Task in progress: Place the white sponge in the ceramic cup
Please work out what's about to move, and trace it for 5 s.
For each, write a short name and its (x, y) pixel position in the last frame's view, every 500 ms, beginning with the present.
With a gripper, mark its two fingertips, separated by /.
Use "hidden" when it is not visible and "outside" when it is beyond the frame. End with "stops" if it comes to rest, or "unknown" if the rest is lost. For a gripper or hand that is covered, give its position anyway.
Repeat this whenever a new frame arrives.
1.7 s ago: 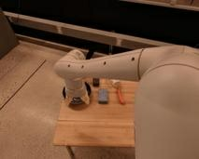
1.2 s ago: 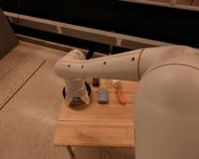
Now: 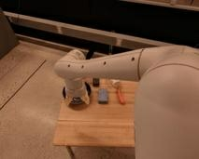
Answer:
robot's right gripper: (69, 106)/(89, 104) (70, 104)/(89, 102) (69, 98)/(87, 95) (66, 94)/(85, 93) (72, 90)/(90, 88) (88, 85)/(105, 84) (94, 86)/(110, 87) (95, 87)/(111, 88) (105, 84)/(121, 86) (101, 84)/(116, 87) (97, 88)/(111, 90)

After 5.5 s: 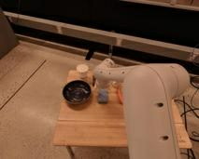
gray-blue sponge: (103, 96) (103, 96) (103, 96) (103, 97) (104, 96) (106, 90) (108, 76) (108, 66) (107, 62) (104, 53) (92, 52)
robot's right gripper: (94, 92)/(109, 91) (97, 93)/(111, 92) (97, 92)/(111, 91) (97, 92)/(110, 93) (101, 92)/(105, 92) (106, 85)/(107, 85) (110, 67)/(111, 67) (108, 60)/(110, 60) (109, 56)/(110, 56) (101, 46)/(102, 46) (89, 45)/(90, 45)

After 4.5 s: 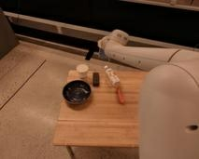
gray-blue sponge: (104, 53) (92, 52) (86, 50) (82, 49) (80, 51) (80, 53) (79, 55) (77, 58) stops
robot's right gripper: (101, 46)/(102, 46) (89, 45)/(90, 45) (83, 43)/(84, 43) (81, 42)/(83, 42) (75, 44)/(76, 43) (78, 47)/(79, 47) (75, 49)/(76, 49) (75, 53)/(76, 52) (76, 53)/(77, 53) (77, 55)/(78, 54) (76, 52)/(77, 52)

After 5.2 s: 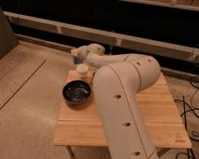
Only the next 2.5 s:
gray-blue sponge: (78, 59) (79, 60) (79, 62) (80, 63) stops
robot's right gripper: (76, 53)/(77, 53) (79, 52)/(80, 52) (78, 55)/(79, 55) (78, 58)/(79, 57) stops

